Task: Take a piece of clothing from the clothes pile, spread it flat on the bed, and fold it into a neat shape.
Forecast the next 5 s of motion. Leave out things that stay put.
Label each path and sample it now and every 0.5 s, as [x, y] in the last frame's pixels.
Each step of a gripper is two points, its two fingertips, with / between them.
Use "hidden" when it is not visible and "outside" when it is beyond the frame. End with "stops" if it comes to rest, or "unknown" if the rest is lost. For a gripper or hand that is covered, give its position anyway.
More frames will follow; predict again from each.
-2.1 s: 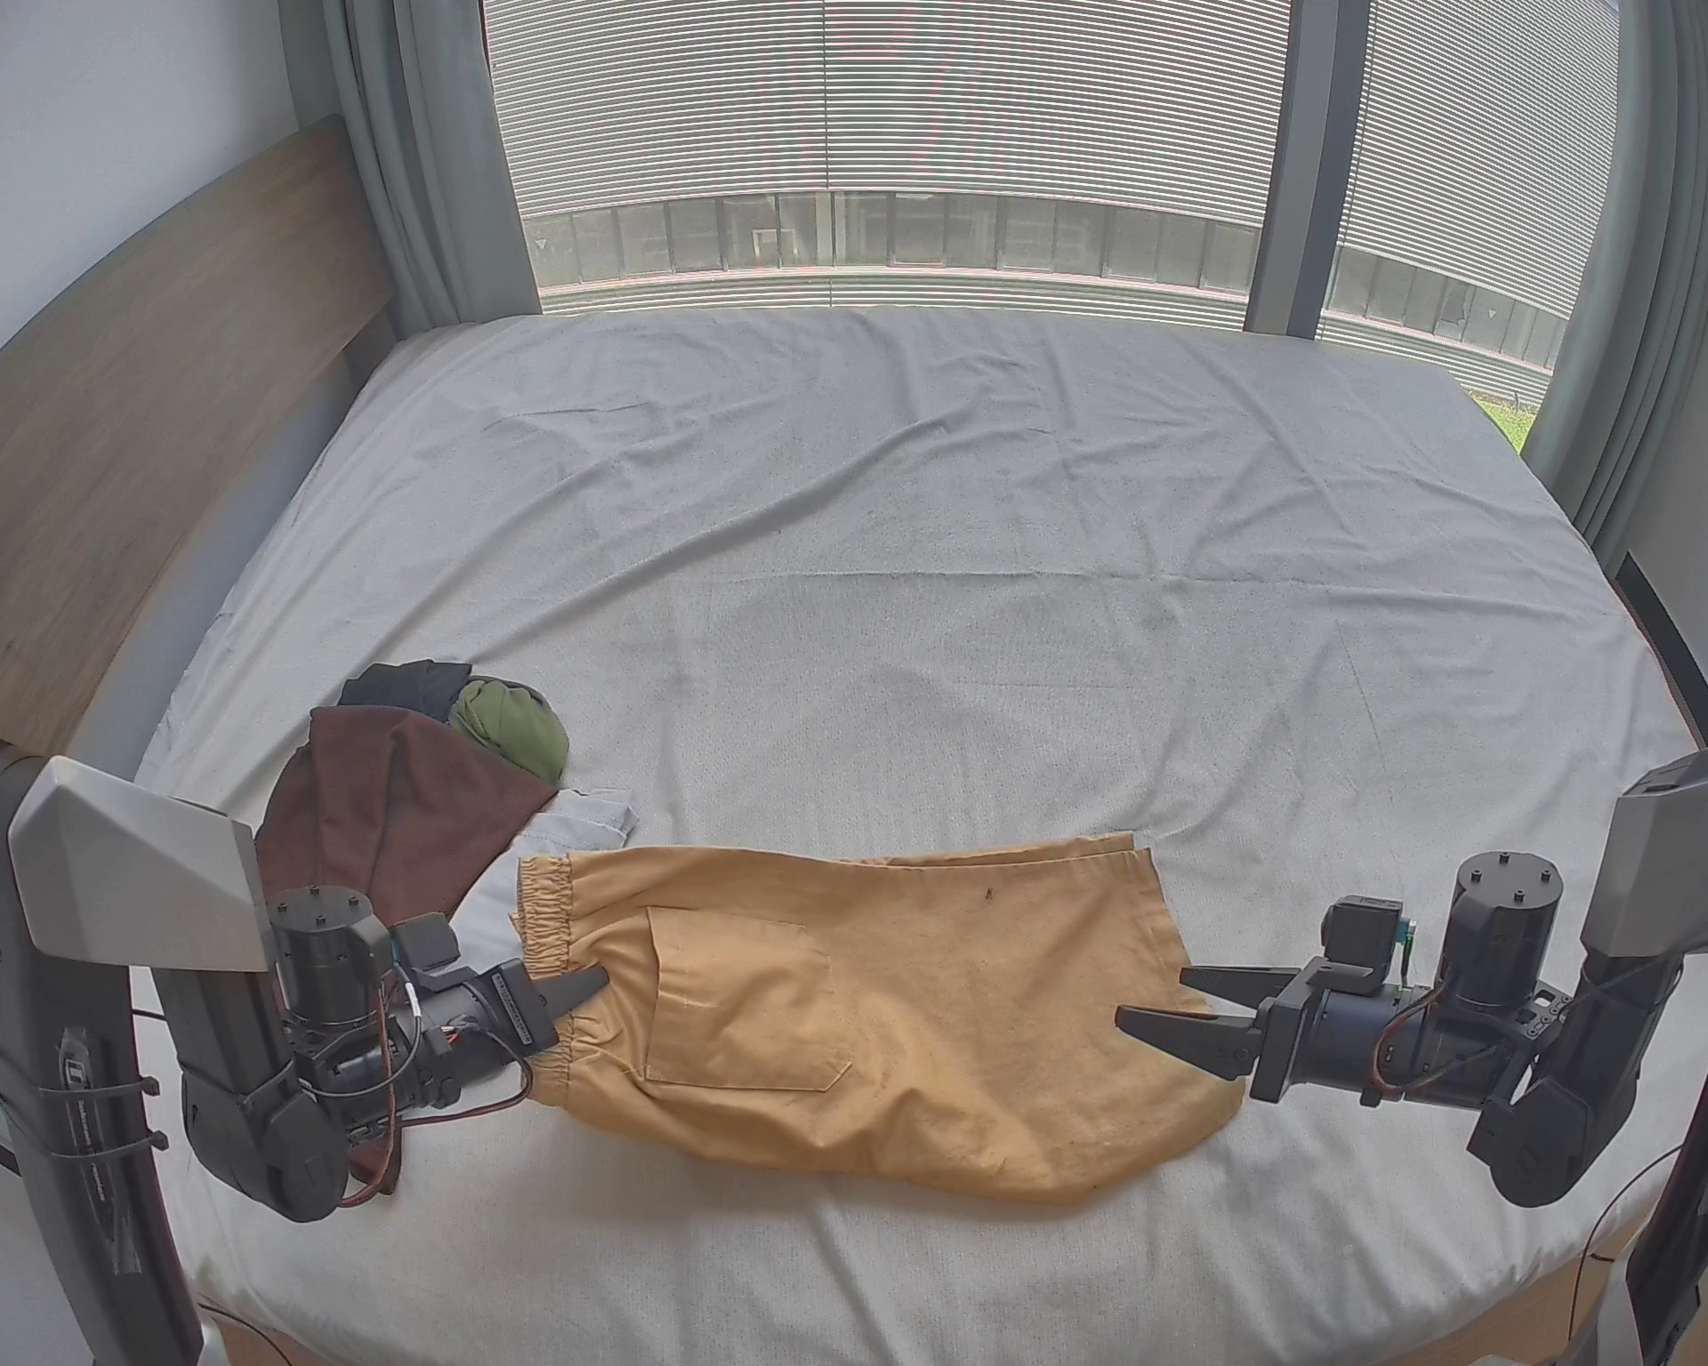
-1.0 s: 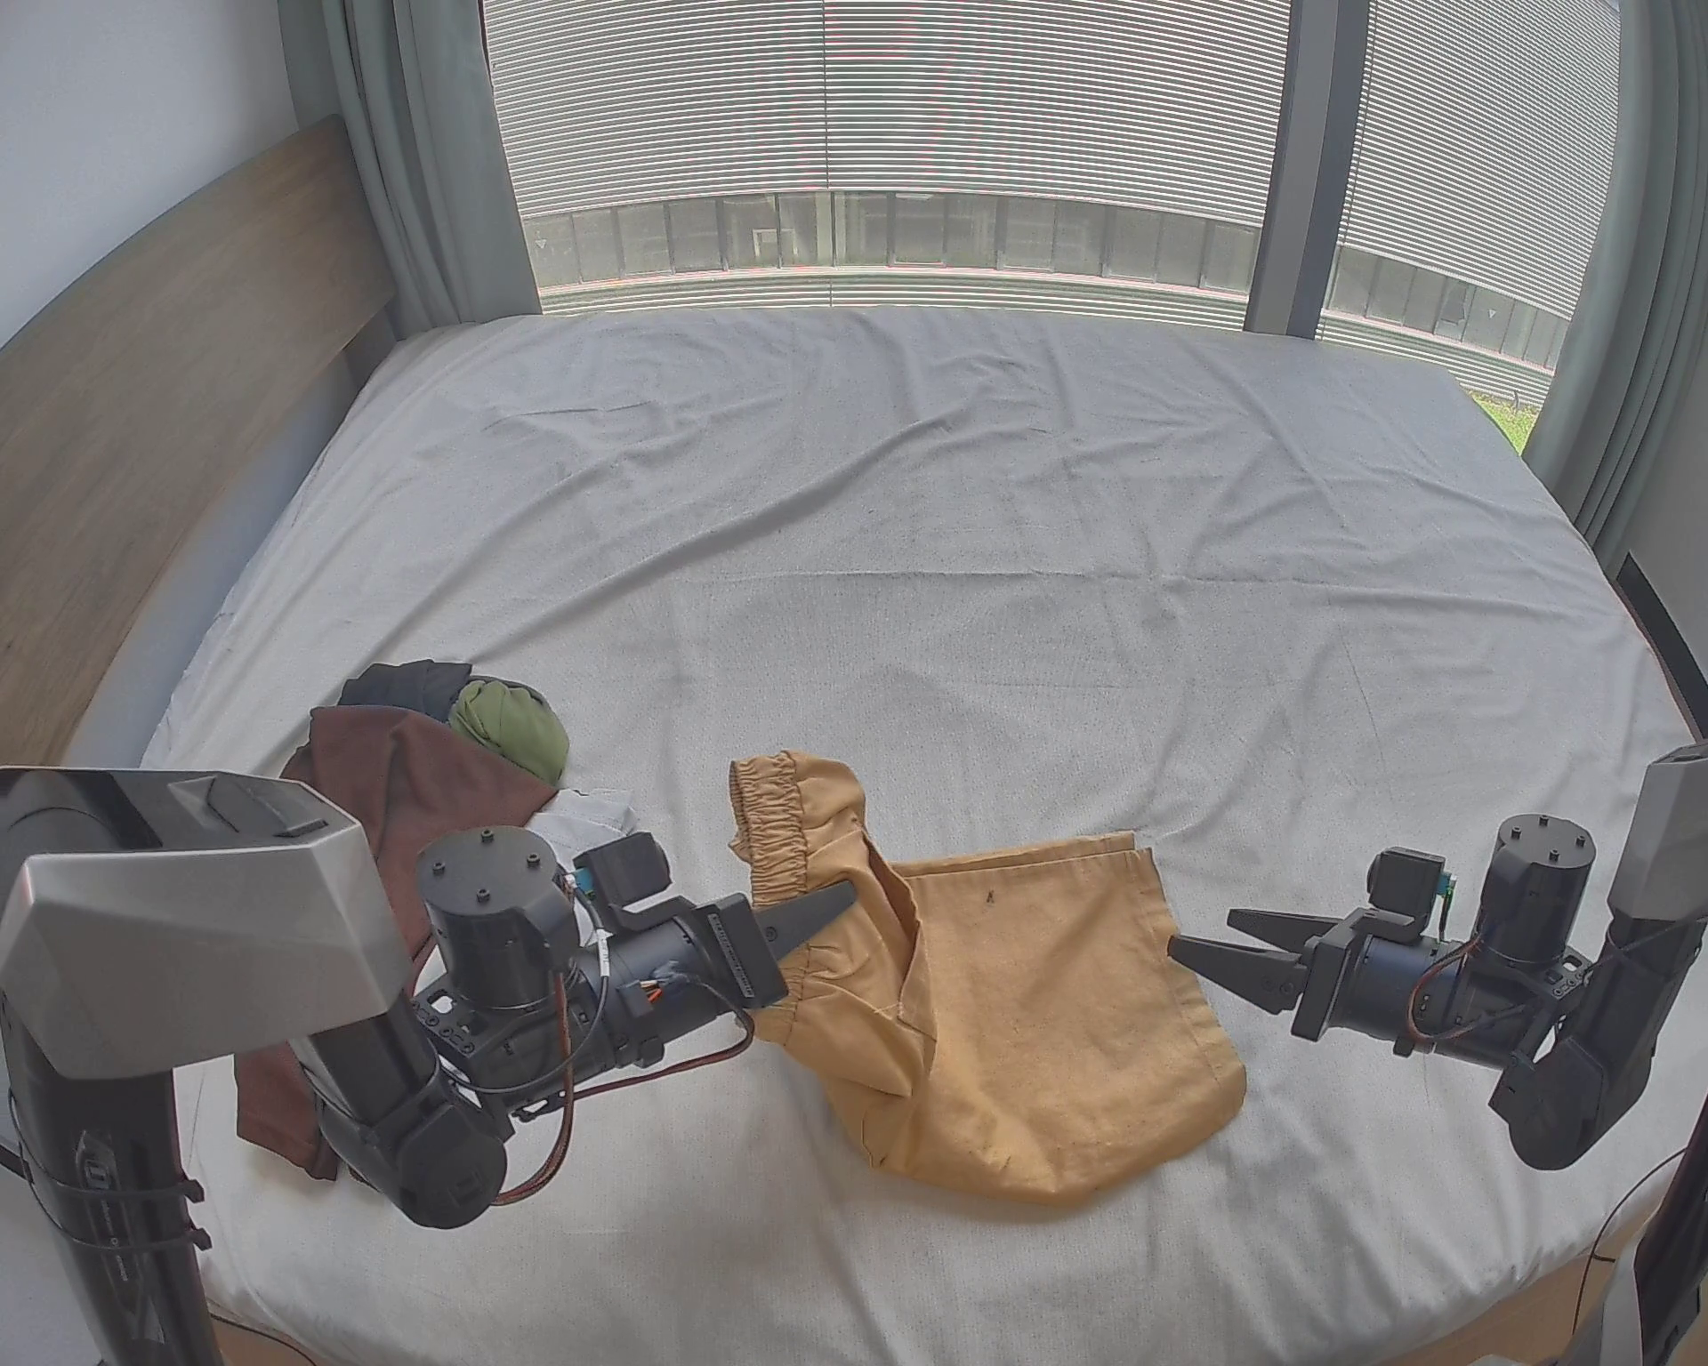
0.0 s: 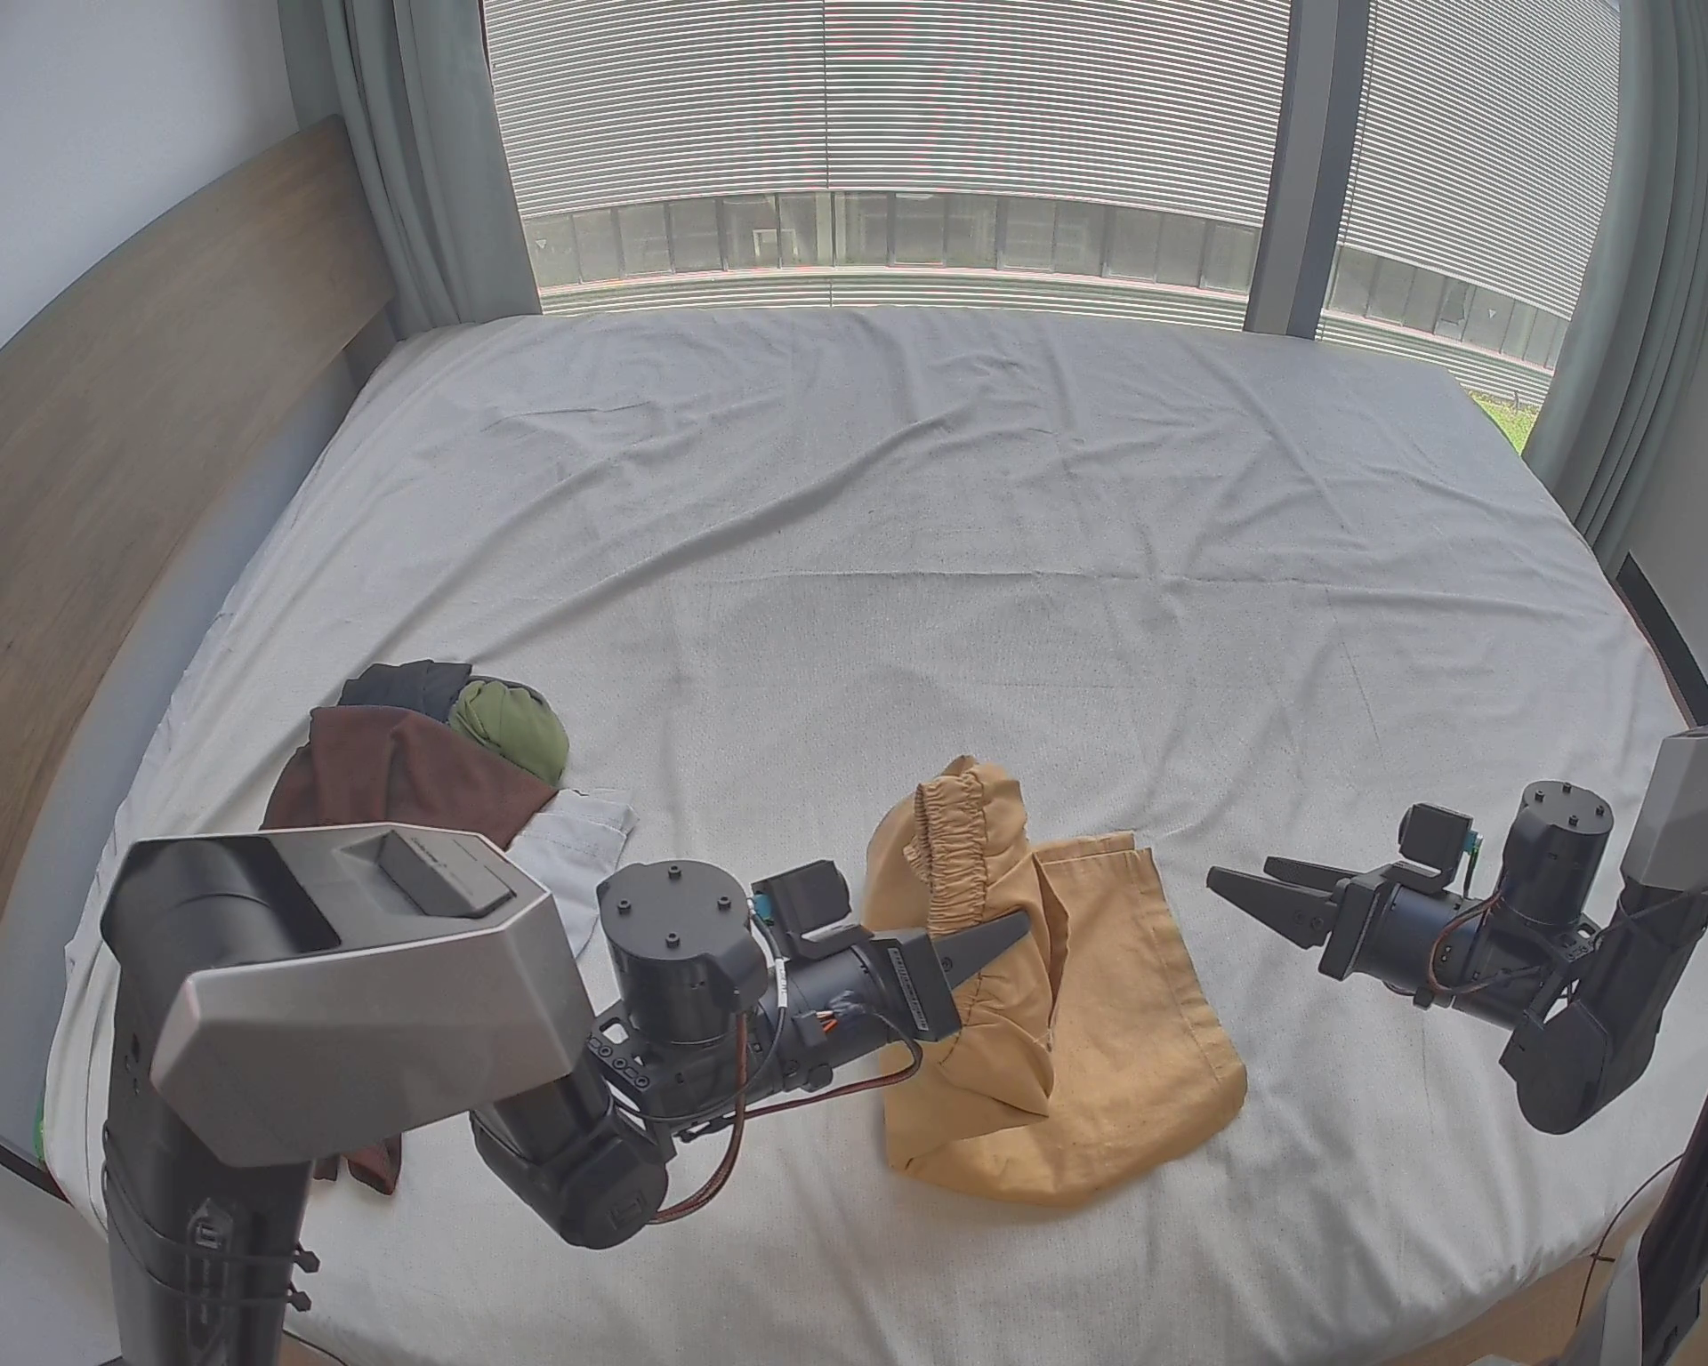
robot's left gripper: [1007, 917]/[1020, 916] [1030, 947]/[1042, 946] [1014, 960]/[1086, 956] [981, 941]/[1075, 929] [753, 935]/[849, 930] [682, 953]/[779, 953] stops
robot's right gripper: [1216, 868]/[1272, 857] [1216, 863]/[1272, 852] [1216, 864]/[1272, 853] [1213, 874]/[1270, 862] [1203, 945]/[1265, 928] [1211, 1024]/[1278, 999] [1194, 1064]/[1261, 1044] [1167, 1078]/[1232, 1062] [1131, 1090]/[1197, 1076] [1148, 1083]/[1175, 1078] [1140, 1062]/[1149, 1060]

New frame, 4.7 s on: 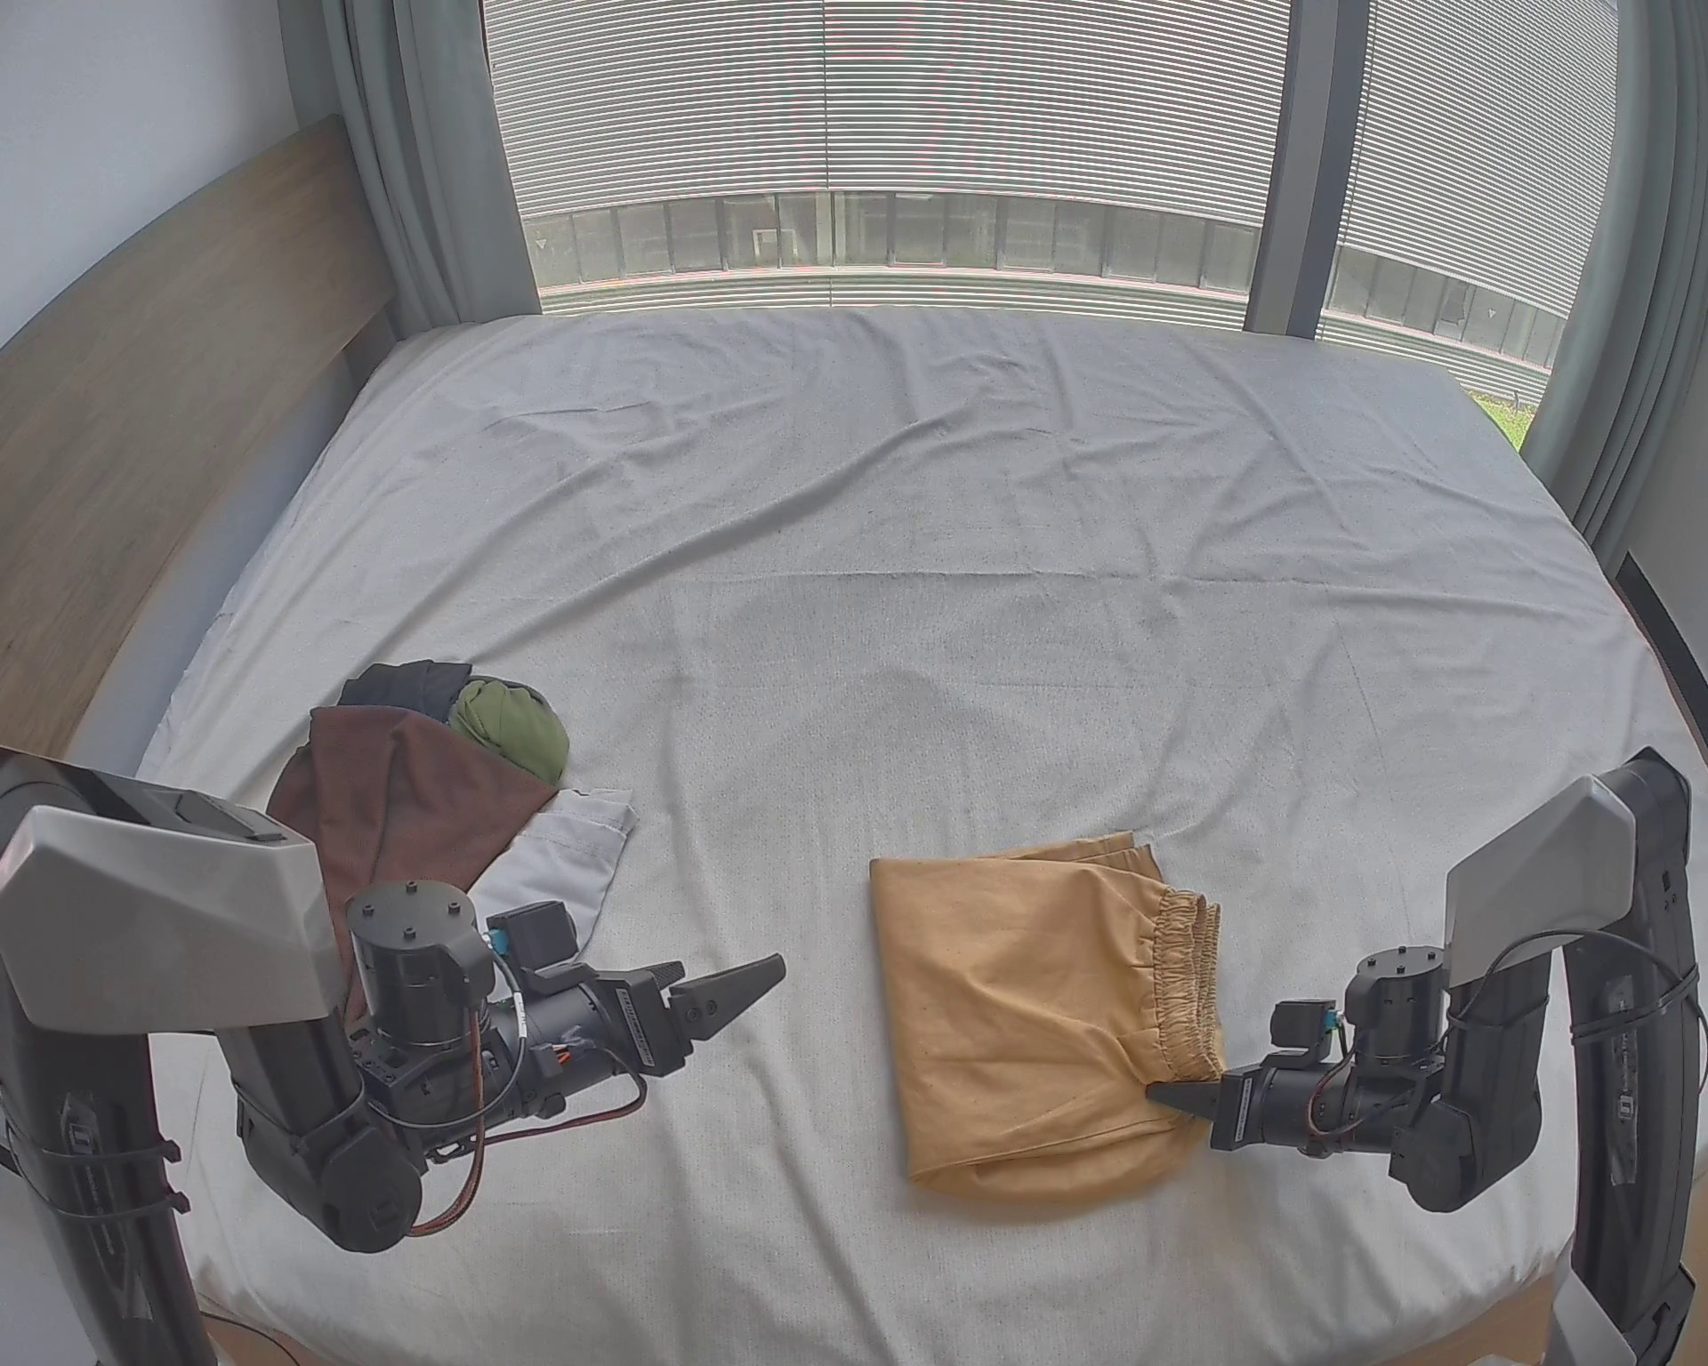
tan shorts: [1043, 1019] [1030, 1009] [1023, 979] [1009, 903] [991, 798] [969, 701] [948, 655] [936, 658] [943, 726] [959, 794] [965, 811]
robot's right gripper: [1153, 1082]/[1164, 1080] [1127, 1035]/[1136, 1032] [1117, 980]/[1126, 978] [1091, 855]/[1100, 854] [1058, 724]/[1067, 725] [1034, 617]/[1043, 621] [1009, 589]/[1018, 594] [991, 557]/[1000, 562] [999, 724]/[1008, 726] [1042, 811]/[1052, 812] [1020, 881]/[1088, 886]

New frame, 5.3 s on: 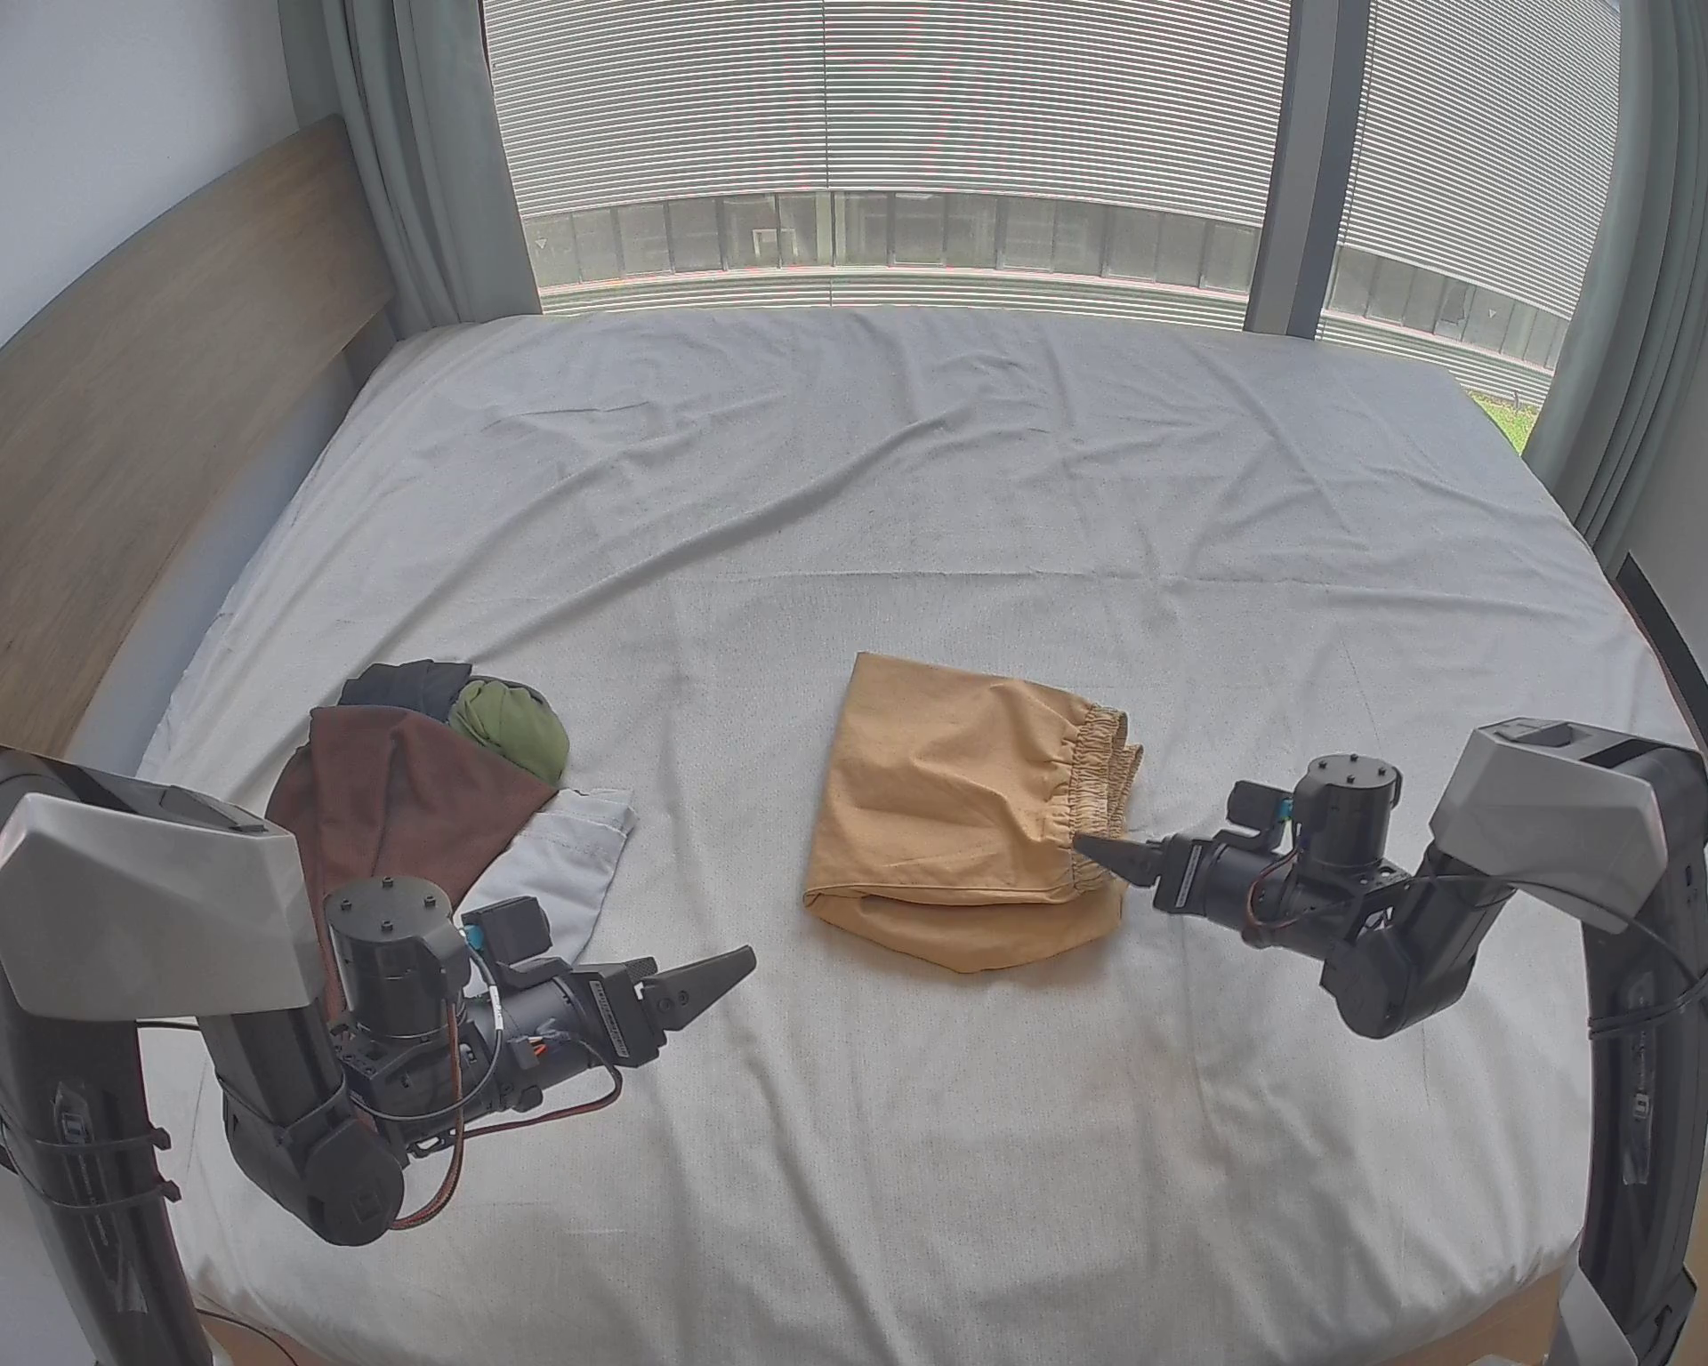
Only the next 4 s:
robot's left gripper: [653, 960]/[747, 956] [655, 960]/[749, 955] [653, 961]/[748, 957] [652, 957]/[746, 952] [637, 917]/[731, 913] [574, 905]/[677, 930] [441, 868]/[543, 908] [244, 935]/[310, 1020] [178, 1165]/[284, 1266]
robot's right gripper: [1078, 836]/[1148, 843] [1056, 732]/[1129, 738] [998, 841]/[1072, 841] [1006, 843]/[1082, 841] [1114, 764]/[1192, 759] [1291, 848]/[1363, 812] [1503, 952]/[1553, 885] [1586, 1136]/[1637, 1023] [1619, 1119]/[1698, 1057]

